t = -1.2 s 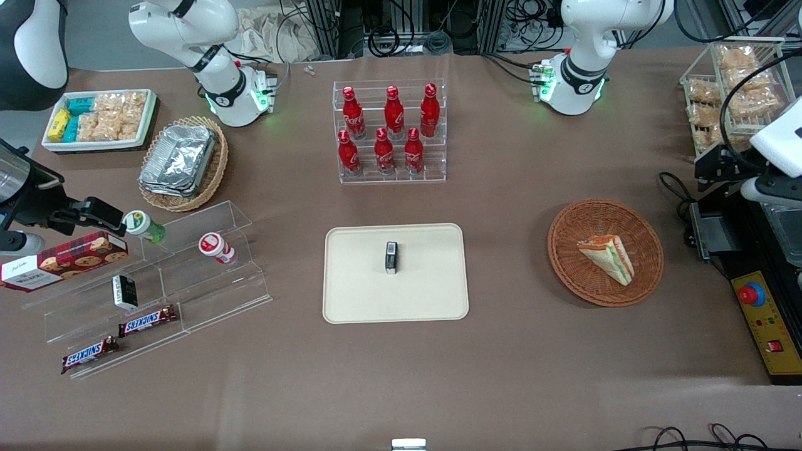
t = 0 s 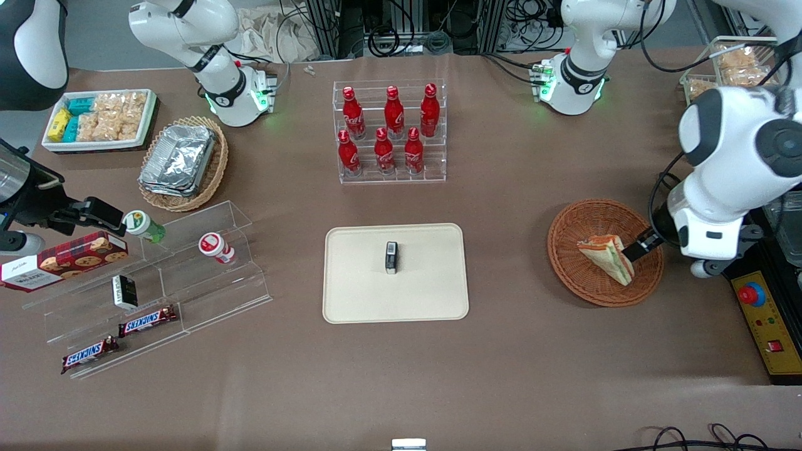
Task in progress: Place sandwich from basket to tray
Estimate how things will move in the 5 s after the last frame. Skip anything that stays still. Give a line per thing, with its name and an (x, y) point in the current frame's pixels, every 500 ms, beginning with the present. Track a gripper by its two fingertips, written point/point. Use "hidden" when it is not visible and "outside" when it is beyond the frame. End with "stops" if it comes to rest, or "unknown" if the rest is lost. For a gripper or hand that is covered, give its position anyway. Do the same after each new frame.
wrapped triangular sandwich: (609, 258) (609, 258) (609, 258) (609, 259) (621, 255) (641, 241) (595, 241) (474, 264) (451, 276) stops
gripper: (629, 256)/(659, 231) (603, 261)/(623, 235) (605, 260)/(623, 233) (602, 262)/(615, 243) (611, 258)/(616, 249) (657, 234)/(662, 228) (579, 216)/(588, 214) (464, 249)/(471, 249) (446, 265)/(453, 265) (444, 268)/(450, 267) (431, 271)/(455, 267)

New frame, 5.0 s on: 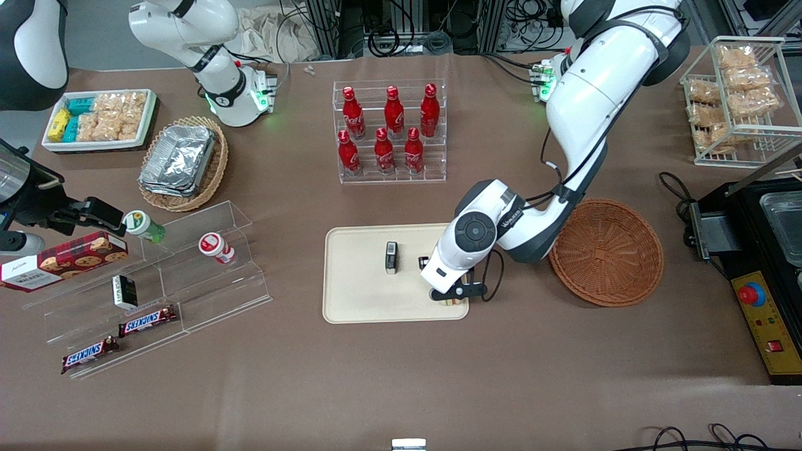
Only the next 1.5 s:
gripper: (432, 270)/(454, 267) (437, 275)/(473, 269) (465, 270)/(504, 262) (548, 258)/(593, 256)

